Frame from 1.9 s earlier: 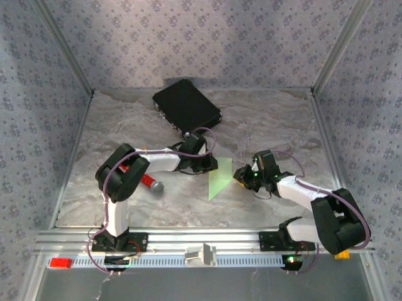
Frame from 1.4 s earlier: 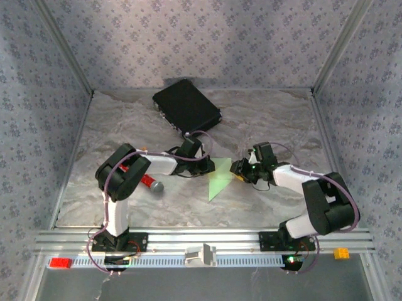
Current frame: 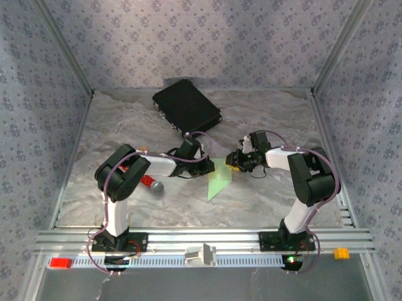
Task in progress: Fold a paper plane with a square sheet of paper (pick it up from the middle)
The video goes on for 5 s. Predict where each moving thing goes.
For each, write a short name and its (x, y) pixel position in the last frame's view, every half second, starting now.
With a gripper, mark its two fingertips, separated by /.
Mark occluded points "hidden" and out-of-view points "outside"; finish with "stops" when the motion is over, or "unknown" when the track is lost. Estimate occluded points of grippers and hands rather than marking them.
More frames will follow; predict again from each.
robot's right gripper: (225, 163)/(230, 166) (227, 162)/(231, 165) (227, 163)/(230, 164) (227, 163)/(229, 164) (230, 164)/(230, 164) (229, 165)/(230, 167) (228, 167)/(231, 169) (226, 168)/(228, 171) (224, 176)/(227, 178) (226, 176)/(227, 177) (227, 169)/(227, 170)

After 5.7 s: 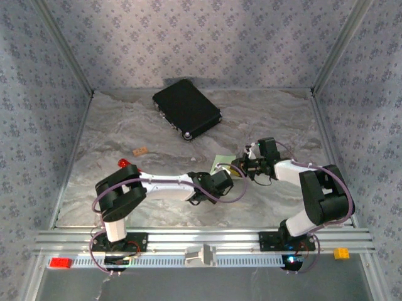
light green folded paper: (222, 172) (223, 173) (223, 173) (224, 174) (226, 175) (228, 175) (230, 173) stops
robot's left gripper: (209, 184)/(217, 191) (210, 185)/(214, 189) (209, 185)/(212, 187) (211, 186)/(211, 186) (213, 189)/(214, 189) (217, 189)/(218, 190) (220, 188)/(222, 189) stops
robot's right gripper: (228, 169)/(228, 169) (228, 168)/(229, 169) (229, 168)/(229, 168) (229, 168)/(231, 170) (237, 165)/(242, 170) (240, 166)/(246, 171) (241, 172)/(246, 178) (238, 177)/(242, 180) (237, 168)/(244, 175) (239, 163)/(245, 169) (241, 169)/(243, 171)

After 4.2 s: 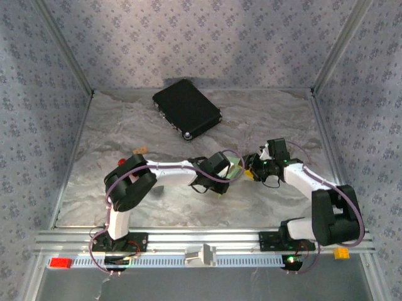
robot's right gripper: (238, 165)/(245, 172) (240, 166)/(244, 171) (241, 170)/(242, 170) (241, 170)/(241, 170) (241, 168)/(244, 172) (249, 163)/(253, 168) (242, 173)/(243, 174) (237, 174)/(238, 174) (234, 172)/(235, 172) stops

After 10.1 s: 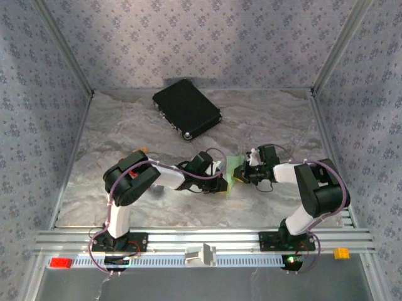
robot's left gripper: (228, 190)/(228, 190) (228, 191)/(228, 191) (228, 193)/(228, 193) (227, 195)/(228, 195) (221, 199)/(222, 198) (235, 183)/(236, 183) (236, 184)/(237, 184) (234, 188)/(235, 188) (230, 192)/(232, 192) (236, 188)/(238, 188) (232, 192)/(234, 192)

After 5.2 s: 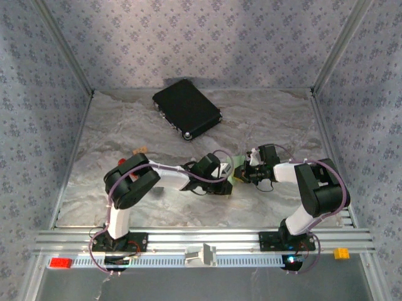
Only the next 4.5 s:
robot's left gripper: (230, 193)/(232, 193) (223, 197)/(224, 197) (232, 179)/(232, 179) (230, 183)/(230, 183) (229, 184)/(229, 184) (229, 184)/(229, 184) (229, 184)/(229, 184) (220, 185)/(220, 185) (224, 183)/(224, 183) (226, 183)/(227, 183)
robot's right gripper: (233, 176)/(233, 176) (233, 176)/(233, 176) (233, 175)/(233, 176) (233, 175)/(234, 175) (236, 171)/(237, 172) (231, 170)/(232, 170) (236, 165)/(237, 166) (233, 167)/(234, 168) (228, 174)/(229, 175) (228, 174)/(229, 175)

